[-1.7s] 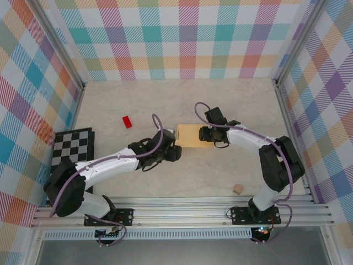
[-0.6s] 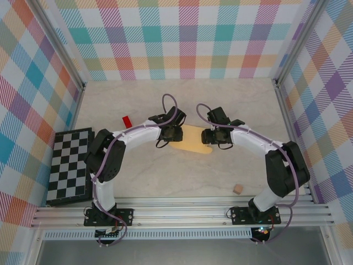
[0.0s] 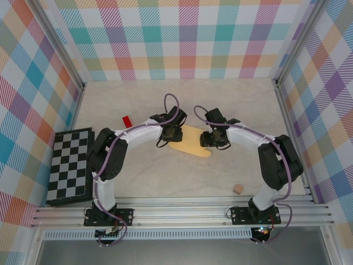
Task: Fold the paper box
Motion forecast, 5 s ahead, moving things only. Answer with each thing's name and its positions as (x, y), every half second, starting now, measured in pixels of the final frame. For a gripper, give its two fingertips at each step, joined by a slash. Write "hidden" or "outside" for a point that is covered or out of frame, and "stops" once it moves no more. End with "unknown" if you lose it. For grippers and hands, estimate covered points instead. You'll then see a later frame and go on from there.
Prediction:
robot's left gripper: (172, 137)/(177, 137) (170, 136)/(176, 136) (160, 151)/(168, 150) (163, 148)/(173, 147) (162, 137)/(177, 135) (174, 140)/(187, 138) (176, 141)/(190, 136) (160, 145)/(175, 146) (166, 149)/(174, 162) (173, 147)/(179, 159) (175, 146)/(182, 156)
robot's right gripper: (204, 143)/(213, 142) (205, 140)/(215, 140) (206, 135)/(216, 134) (201, 129)/(210, 126) (198, 142)/(213, 145) (194, 141)/(208, 148) (196, 135)/(211, 143) (208, 137)/(224, 136) (211, 147)/(222, 137) (211, 145)/(222, 135) (211, 148)/(225, 142)

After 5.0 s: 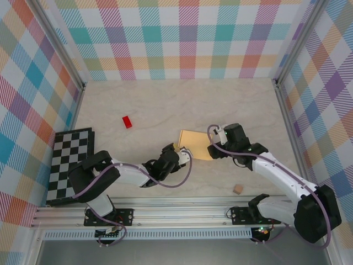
robot's left gripper: (175, 146)/(182, 156) (158, 129)/(175, 132) (164, 143)/(179, 144) (170, 148)/(182, 148) (173, 150)/(185, 149) (174, 150)/(185, 150) (163, 145)/(176, 146) (170, 141)/(183, 142) (175, 146)/(187, 149) (180, 150)/(188, 150) (177, 151)/(185, 152)
robot's right gripper: (211, 148)/(224, 142) (206, 152)/(220, 154) (202, 151)/(214, 156) (198, 152)/(209, 157) (196, 152)/(205, 157) (200, 153)/(209, 156) stops

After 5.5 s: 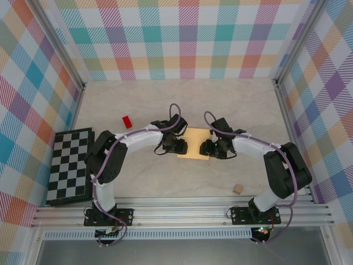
yellow paper box: (194, 144) (195, 142) (196, 141) (197, 140) (197, 139) (197, 137) (197, 135) (197, 133) (198, 134) (204, 126) (202, 132)
robot's left gripper: (176, 151)/(184, 152) (176, 149)/(183, 149) (179, 149)/(183, 148) (179, 148)/(183, 148) (175, 146)/(182, 147) (163, 130)/(172, 130) (155, 138)/(164, 137) stops
robot's right gripper: (202, 153)/(210, 155) (202, 149)/(210, 152) (202, 148)/(209, 151) (202, 149)/(210, 151) (204, 137)/(214, 136) (196, 154)/(200, 142) (193, 151)/(193, 143) (193, 144)/(193, 140) (195, 136)/(195, 136) (205, 120)/(205, 120) (197, 135)/(197, 135)

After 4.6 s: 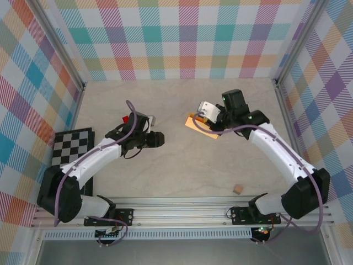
yellow paper box: (205, 124) (202, 134) (198, 144) (195, 153) (196, 154) (196, 155) (197, 152) (199, 147) (200, 144) stops
robot's left gripper: (154, 140)/(162, 139) (158, 142)/(165, 142) (171, 156)/(179, 161) (192, 152)/(198, 154) (196, 152)/(200, 154) (194, 155)/(198, 157) (196, 157)/(201, 159) (173, 135)/(181, 138) (169, 136)/(177, 140) (180, 128)/(186, 132) (179, 130)/(183, 133)
robot's right gripper: (205, 121)/(205, 120) (197, 137)/(197, 137) (195, 141)/(195, 141) (195, 140)/(195, 140) (196, 141)/(196, 141) (196, 141)/(196, 141) (197, 141)/(197, 141) (201, 134)/(201, 134) stops

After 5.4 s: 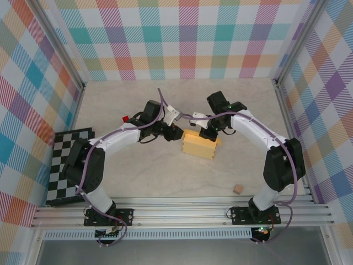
yellow paper box: (200, 144) (200, 145) (201, 140) (201, 138) (200, 137) (200, 137) (201, 137) (200, 136) (199, 135) stops
robot's left gripper: (182, 132)/(184, 134) (185, 132)/(185, 132) (183, 131)/(183, 131) (182, 131)/(182, 131) (182, 130)/(182, 131) (183, 131)/(183, 131) (183, 131)/(183, 131) (182, 130)/(182, 130) (184, 127)/(184, 127) (185, 124)/(185, 124) (186, 123)/(186, 123)
robot's right gripper: (200, 135)/(200, 135) (201, 135)/(201, 135) (208, 131)/(211, 125) (223, 135)/(226, 131) (220, 125)/(222, 120) (219, 127)/(220, 124) (218, 128)/(219, 124) (218, 128)/(218, 127) (217, 125)/(217, 124) (218, 121)/(218, 121) (219, 125)/(219, 125)

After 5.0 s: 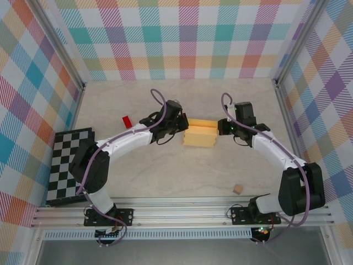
yellow paper box: (200, 133) (200, 135) (200, 136) (199, 137) (199, 139) (198, 140) stops
robot's left gripper: (186, 123)/(186, 123) (184, 126)/(185, 126) (184, 127)/(184, 127) (183, 129)/(183, 129) (183, 132)/(183, 132) (181, 139)/(181, 139) (175, 142)/(175, 142) (181, 134)/(181, 134) (178, 136)/(179, 136) (187, 126)/(187, 126) (186, 131)/(186, 131)
robot's right gripper: (219, 125)/(219, 125) (217, 125)/(217, 125) (217, 127)/(217, 127) (217, 130)/(217, 131) (217, 133)/(217, 133) (220, 145)/(220, 145) (218, 136)/(218, 136) (202, 113)/(202, 113) (202, 132)/(203, 132) (202, 134)/(202, 134) (202, 136)/(202, 136)

